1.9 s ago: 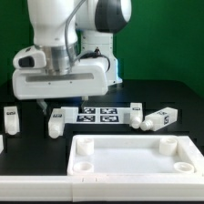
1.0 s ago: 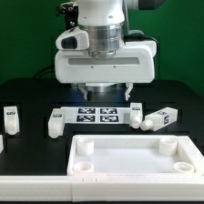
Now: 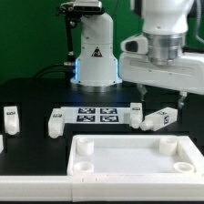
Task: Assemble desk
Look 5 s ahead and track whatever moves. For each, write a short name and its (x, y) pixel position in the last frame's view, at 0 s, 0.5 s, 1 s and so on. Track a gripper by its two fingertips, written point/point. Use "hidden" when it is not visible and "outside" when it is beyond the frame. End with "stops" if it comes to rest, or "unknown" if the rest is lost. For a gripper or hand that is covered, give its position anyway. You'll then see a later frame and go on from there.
white desk leg: (160, 119) (160, 119) (161, 119) (165, 121) (173, 116) (183, 112) (187, 113) (184, 114) (180, 116) (176, 118) (172, 120)
gripper: (142, 101)/(170, 106) (156, 102)/(183, 108) (157, 118)/(181, 124) (162, 119)/(179, 124) (172, 115)/(183, 117) (172, 113)/(184, 113) (182, 115)/(190, 112) (182, 117)/(183, 113) (178, 119)/(174, 115) (178, 123)/(168, 120) (179, 123)/(167, 121)

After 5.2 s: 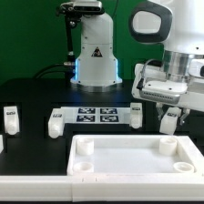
gripper: (178, 124)/(166, 122) (184, 126)/(158, 120) (191, 118)/(166, 110) (187, 119)/(171, 111) (176, 116)/(181, 110) (175, 115)/(189, 111) (173, 113)/(201, 113) (165, 114)/(196, 116) (163, 113)/(193, 116) (157, 118)/(189, 116) (155, 119)/(186, 117)

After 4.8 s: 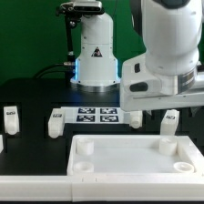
white desk leg: (170, 123) (170, 123) (170, 123) (170, 123) (170, 123) (167, 115) (169, 104) (173, 103) (177, 108) (181, 113) (187, 114)
gripper: (156, 119)/(187, 116) (157, 122)/(187, 124) (158, 122)/(188, 125) (156, 123)/(186, 127) (156, 126)/(182, 131) (163, 127)/(175, 129) (158, 92)/(173, 92) (165, 92)/(180, 91) (165, 82)/(182, 79) (170, 88)/(188, 85) (183, 81)/(201, 80)

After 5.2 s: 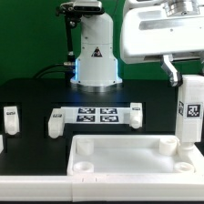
white desk leg: (191, 114) (188, 119) (190, 128) (190, 133) (189, 135) (188, 137) (186, 138) (182, 138) (183, 138) (186, 139) (186, 139)
gripper: (183, 83)/(201, 81) (178, 91)/(197, 90) (182, 98)/(201, 97) (181, 106)/(199, 105) (179, 110)/(201, 108) (175, 114)/outside (164, 113)/outside (173, 112)/(192, 111) (181, 112)/(199, 114) (185, 112)/(197, 117) (175, 113)/outside

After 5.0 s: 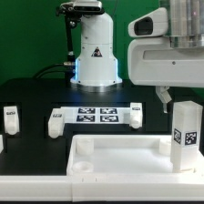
gripper: (175, 113)/outside (172, 119)/outside (180, 119)/(200, 119) (181, 118)/(196, 121) (182, 117)/(192, 122) (175, 116)/outside (169, 121)/outside (179, 120)/(200, 121) (185, 119)/(199, 124) (192, 120)/(196, 125) (181, 118)/outside

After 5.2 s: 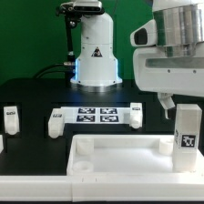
gripper: (178, 119)/outside (171, 120)/outside (182, 121)/(200, 124) (195, 122)/(199, 128) (197, 122)/(198, 131) (200, 95)/outside (200, 97)/outside (188, 92)/(202, 99) (177, 93)/(202, 97) (155, 98)/(190, 98) (152, 100)/(189, 97)

